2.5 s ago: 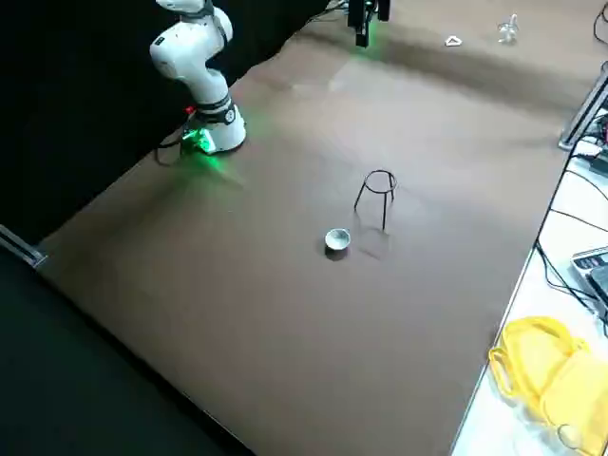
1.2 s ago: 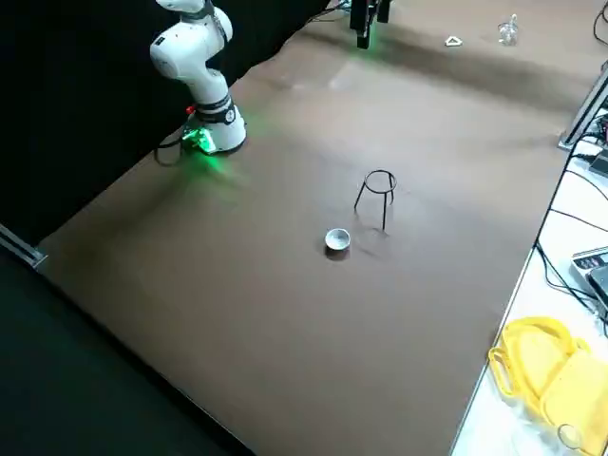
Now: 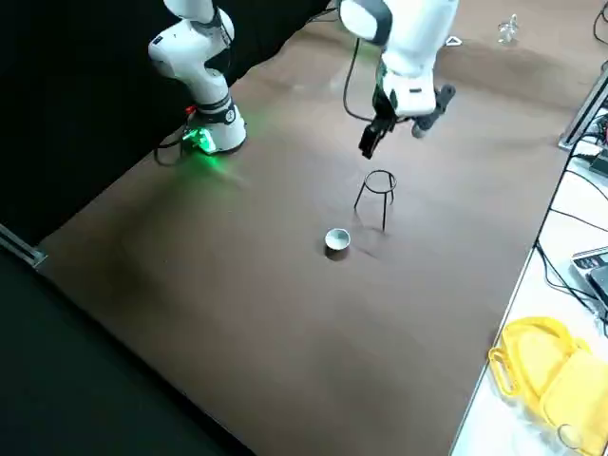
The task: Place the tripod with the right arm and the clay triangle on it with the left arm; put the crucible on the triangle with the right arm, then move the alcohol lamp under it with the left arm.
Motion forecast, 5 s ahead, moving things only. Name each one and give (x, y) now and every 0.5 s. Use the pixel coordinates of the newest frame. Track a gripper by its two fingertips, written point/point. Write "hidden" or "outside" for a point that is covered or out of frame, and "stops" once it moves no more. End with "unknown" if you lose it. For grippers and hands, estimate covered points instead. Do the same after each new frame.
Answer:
black metal tripod: (377, 197) (377, 197) (377, 197) (377, 197) (377, 197) (378, 197) (379, 197) (386, 192) (398, 182) (412, 154) (428, 115)
robot's left gripper: outside outside (515, 3)/outside (514, 12)/(522, 2) (510, 20)/(518, 10) (507, 23)/(514, 14) (506, 24)/(512, 16) stops
robot's right gripper: (368, 155)/(388, 130) (378, 175)/(394, 152) (380, 188)/(393, 169) (378, 194)/(388, 177) (378, 199)/(386, 184) (381, 201)/(387, 188) (382, 199)/(386, 191) (383, 197)/(385, 193) (390, 191)/(391, 189) (411, 143)/(413, 141) (426, 76)/(428, 75)

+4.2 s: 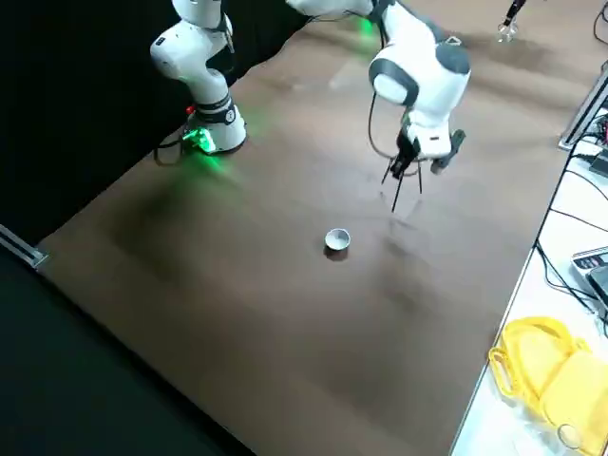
black metal tripod: (403, 178) (419, 138) (435, 99) (449, 63) (449, 65) (448, 67) (447, 69) stops
robot's left gripper: (506, 24)/(510, 18) (506, 24)/(510, 19) (506, 24)/(510, 20) (508, 23)/(510, 20) (508, 23)/(510, 20) (507, 23)/(510, 19) (497, 19)/(501, 15) (459, 35)/(464, 31) (454, 39)/(460, 36) stops
robot's right gripper: (397, 176)/(399, 174) (420, 108)/(422, 107) (432, 64)/(434, 63) (440, 58)/(442, 57) (439, 62)/(441, 61) (439, 63)/(441, 62) (438, 63)/(440, 62) (435, 65)/(443, 61) (437, 65)/(452, 57) (437, 71)/(453, 63) (420, 112)/(436, 103)

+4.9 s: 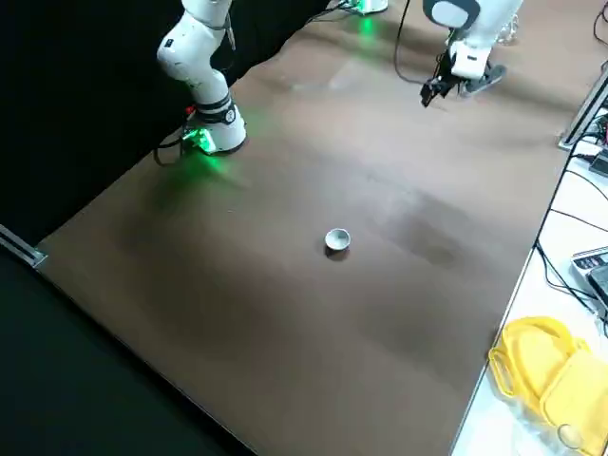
white clay triangle: hidden hidden hidden (472, 31) (482, 18) (485, 13) (474, 25) (462, 36) (455, 45) (452, 48) hidden
white crucible bowl: (337, 239) (337, 239) (337, 239) (337, 239) hidden hidden hidden hidden hidden hidden (408, 128)
robot's left gripper: (450, 38)/(456, 35) (453, 39)/(457, 37) (455, 41)/(457, 39) (465, 37)/(467, 36) (486, 11)/(487, 10) (482, 9)/(482, 8) (460, 19)/(461, 18) (457, 39)/(457, 37) (455, 45)/(455, 43) (452, 48)/(452, 47) (449, 52)/(449, 50)
robot's right gripper: (424, 105)/(440, 96) (409, 136)/(424, 124) (383, 170)/(398, 157) (351, 223)/(362, 207) (329, 252)/(335, 235) (331, 253)/(335, 239) (333, 254)/(338, 241) (334, 251)/(336, 245) (337, 247)/(337, 245) (358, 221)/(358, 219) (398, 143)/(398, 141)

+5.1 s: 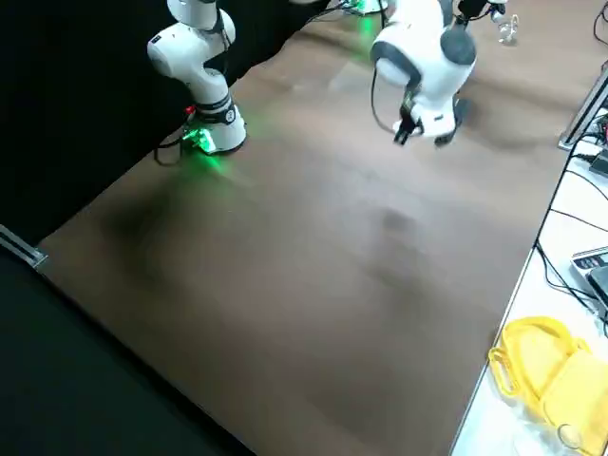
white crucible bowl: (408, 128) (422, 89) (431, 72) (436, 65) (440, 60) (445, 54) (450, 48) (453, 46) (454, 50) stops
robot's left gripper: (449, 52)/(449, 50) (449, 53)/(449, 52) (451, 56)/(451, 53) (455, 55)/(454, 49) (461, 49)/(460, 43) (499, 8)/(499, 1) outside (522, 4)/outside (516, 13)/(524, 3) (521, 9)/outside outside
robot's right gripper: (402, 134)/(403, 132) (416, 97)/(417, 95) (424, 75)/(425, 74) (430, 73)/(431, 71) (435, 62)/(436, 61) (442, 44)/(443, 43) (450, 48)/(451, 47) (446, 53)/(448, 52) stops

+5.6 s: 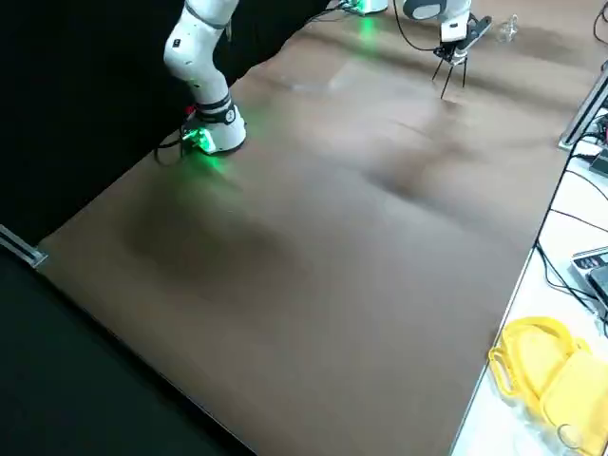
glass alcohol lamp: (508, 31) (508, 31) (508, 31) (508, 31) (508, 31) (508, 31) (508, 31) (509, 33) (510, 33) (509, 33) (492, 44)
robot's left gripper: outside outside outside outside (527, 10)/(547, 13) (517, 21)/(539, 24) (502, 22)/(523, 27) (499, 30)/(520, 36) (499, 35)/(520, 39) (500, 36)/(518, 40) (492, 43)/(510, 48)
robot's right gripper: (449, 58)/(451, 57) (447, 62)/(453, 56) (450, 63)/(463, 50) (448, 61)/(465, 44) (418, 82)/(432, 63) (402, 76)/(417, 53) (389, 64)/(407, 43) (385, 67)/(404, 46) (379, 58)/(401, 39) (375, 55)/(398, 36) (371, 53)/(395, 34)

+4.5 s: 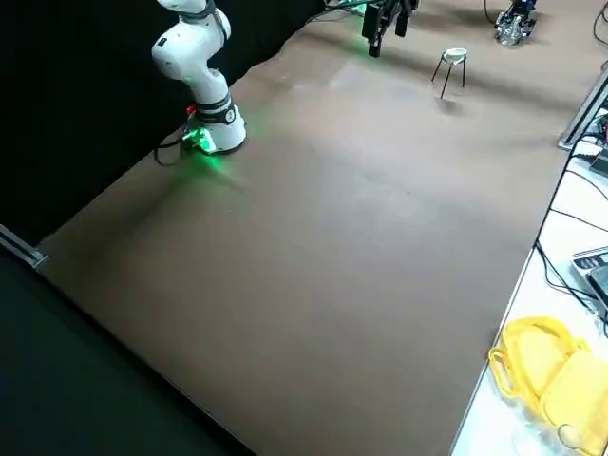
glass alcohol lamp: (510, 32) (494, 43) (477, 55) (463, 64) (459, 67) (455, 70) stops
robot's left gripper: (500, 36)/(518, 40) (493, 42)/(512, 47) (471, 59)/(488, 66) (452, 66)/(469, 74) (448, 70)/(466, 76) (446, 73)/(463, 79) (444, 72)/(466, 78) (452, 70)/(474, 75) (457, 66)/(477, 71) (456, 68)/(471, 71) (451, 70)/(465, 73)

